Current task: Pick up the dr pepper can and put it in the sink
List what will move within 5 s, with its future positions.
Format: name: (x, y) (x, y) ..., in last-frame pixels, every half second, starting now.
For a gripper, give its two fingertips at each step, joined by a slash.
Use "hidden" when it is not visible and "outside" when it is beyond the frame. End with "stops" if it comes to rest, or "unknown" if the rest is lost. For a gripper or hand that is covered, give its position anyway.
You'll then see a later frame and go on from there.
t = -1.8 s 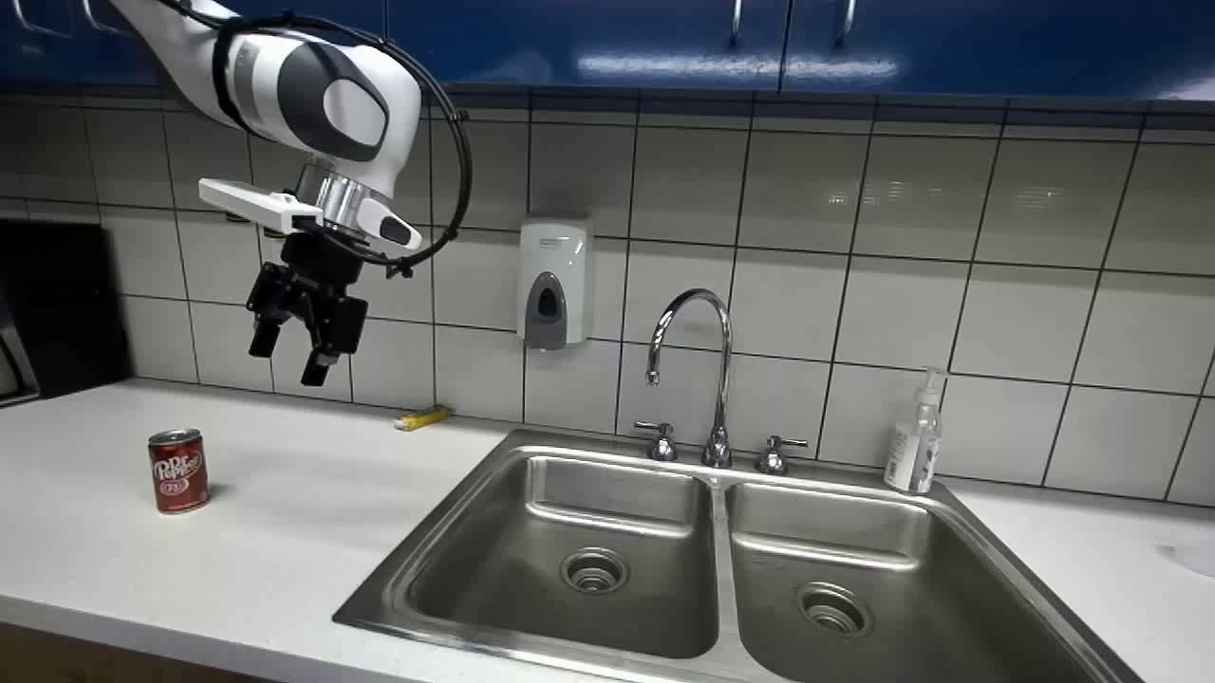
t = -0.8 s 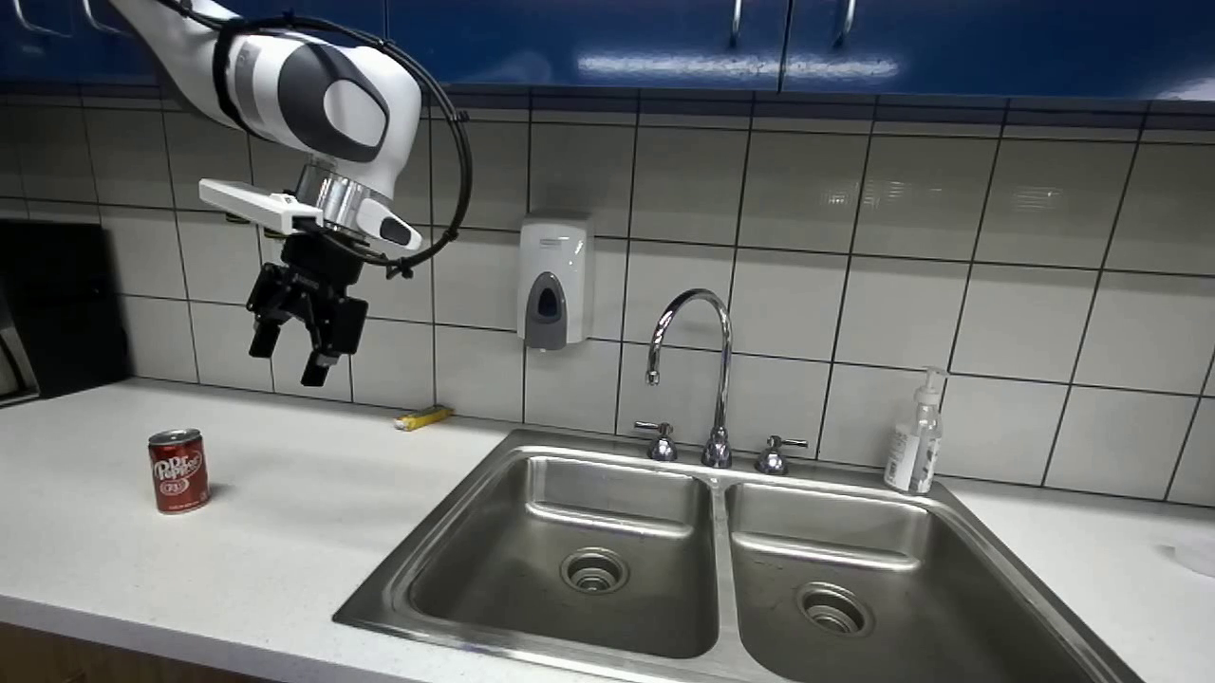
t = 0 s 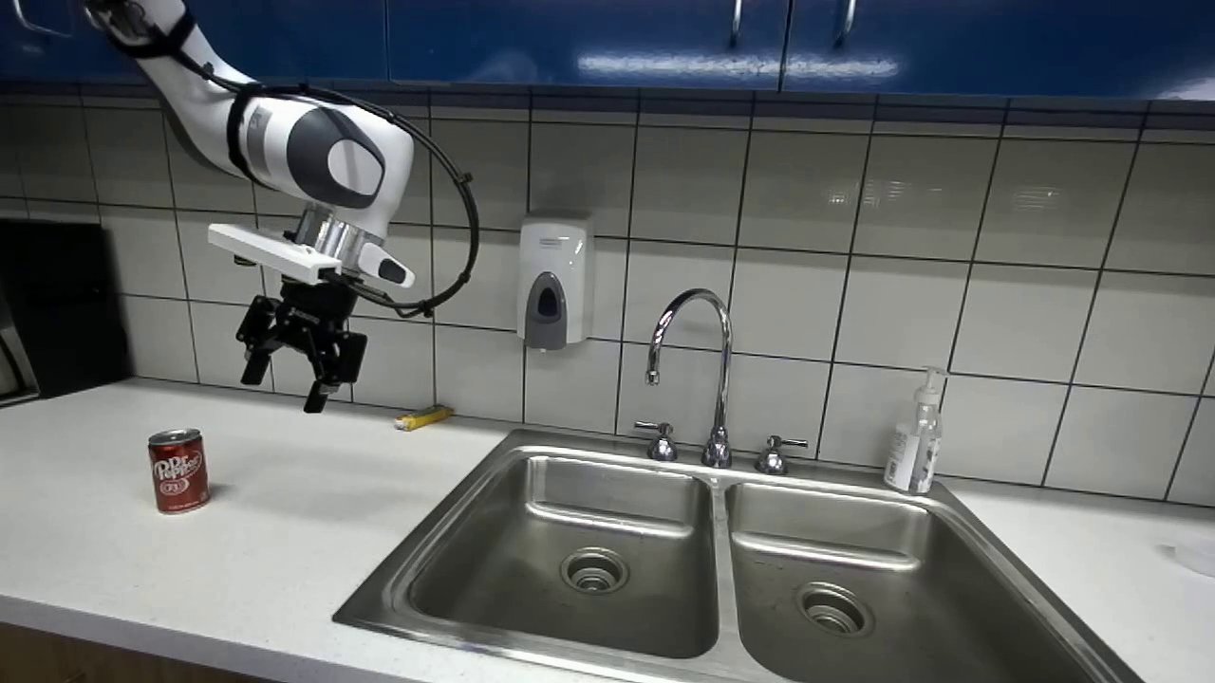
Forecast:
gripper: (313, 412)/(253, 387) (288, 413)/(222, 394) (266, 411)/(196, 397) (246, 417)/(174, 409) (218, 421)/(142, 413) (242, 428)/(167, 427) (241, 424)/(168, 424) (220, 423)/(147, 423) (209, 434)/(134, 437) (217, 451)/(141, 457) (215, 463)/(138, 470)

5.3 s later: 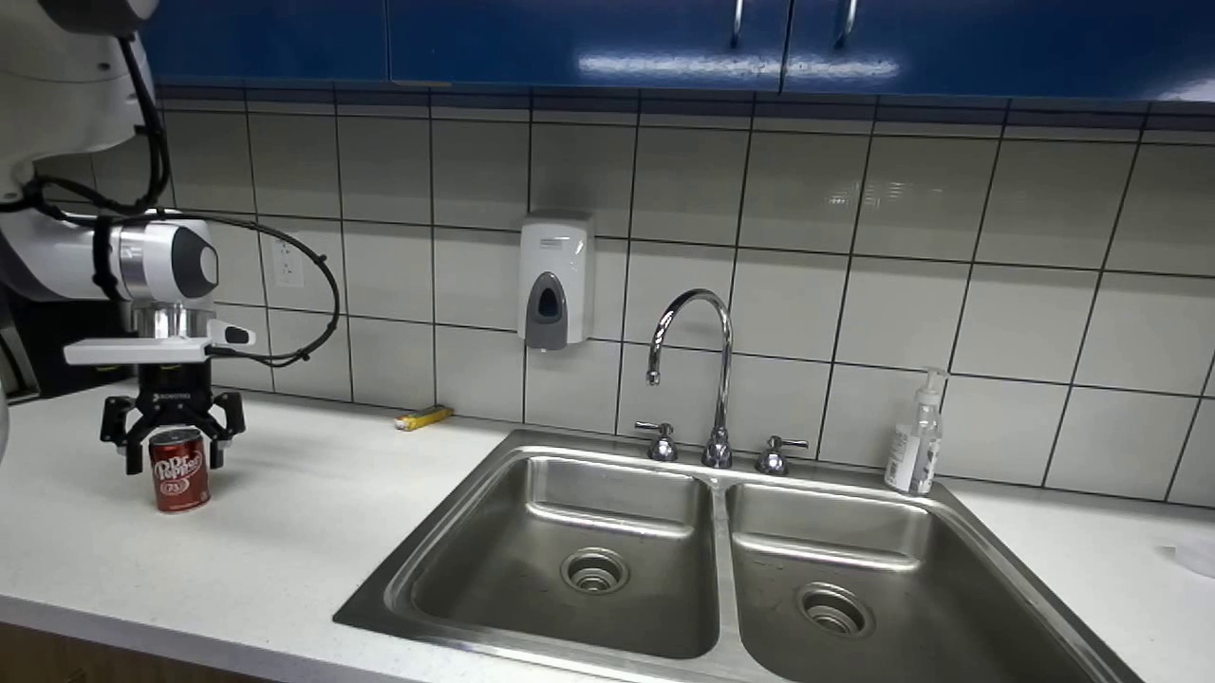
red Dr Pepper can: (178, 471) (179, 471) (182, 471) (198, 467) (253, 443) (282, 430) (312, 434) (353, 442) (409, 460) (465, 478) (520, 503)
gripper: (216, 468)/(139, 474) (216, 471)/(139, 477) (204, 477)/(152, 481) (217, 475)/(167, 479) (271, 452)/(226, 454) (299, 438)/(255, 439) (325, 446)/(283, 444) (363, 453)/(322, 448) (419, 468)/(380, 460) (478, 493)/(438, 482) (537, 522)/(496, 509)

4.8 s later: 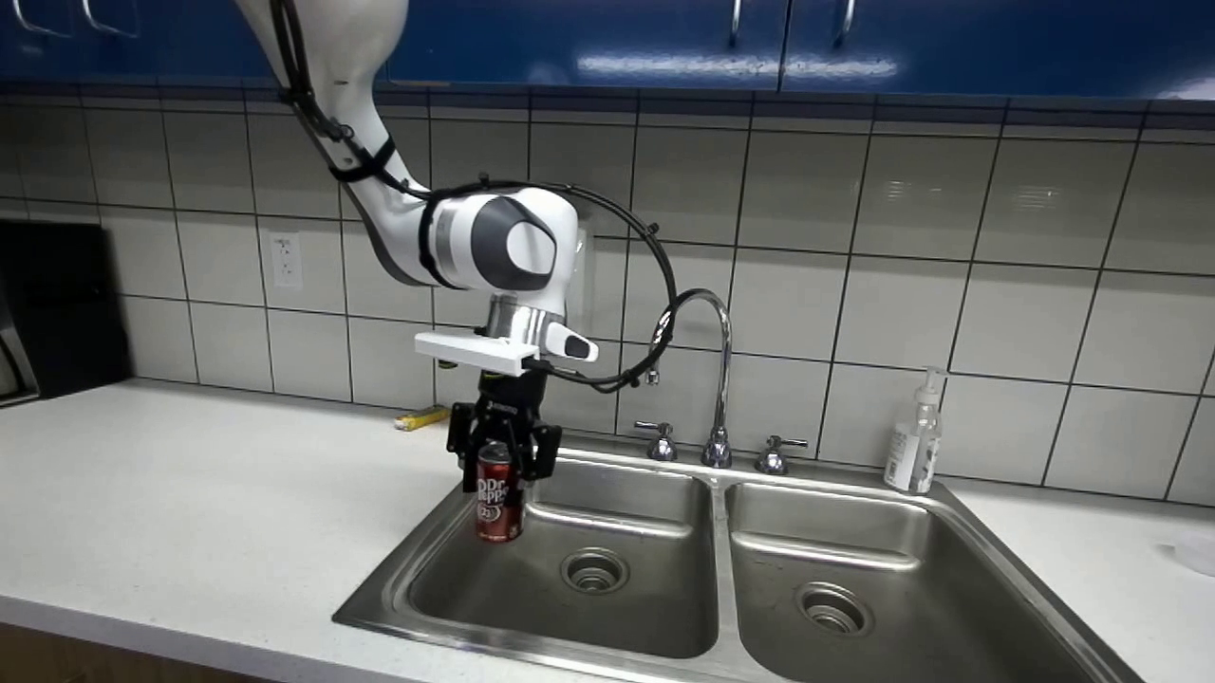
red Dr Pepper can: (499, 493) (549, 519) (547, 563) (554, 580) (554, 573) (554, 590) stops
gripper: (512, 510)/(471, 497) (563, 538)/(523, 524) (559, 582)/(522, 566) (567, 598)/(529, 585) (568, 589)/(529, 581) (570, 604)/(530, 596) (570, 612)/(530, 604) (581, 605)/(522, 593) (565, 556)/(504, 548) (523, 490)/(458, 488) (455, 469)/(392, 469)

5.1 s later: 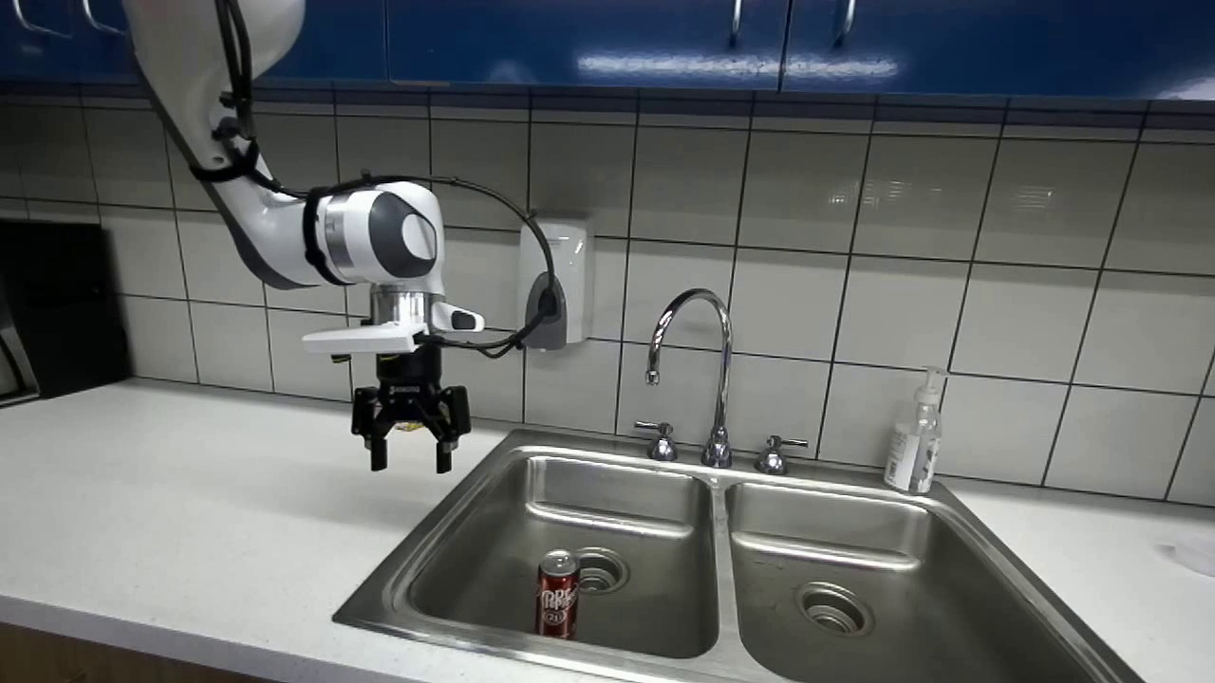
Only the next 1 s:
gripper: (444, 472)/(381, 471) (371, 484)/(307, 475) (351, 475)/(285, 465)

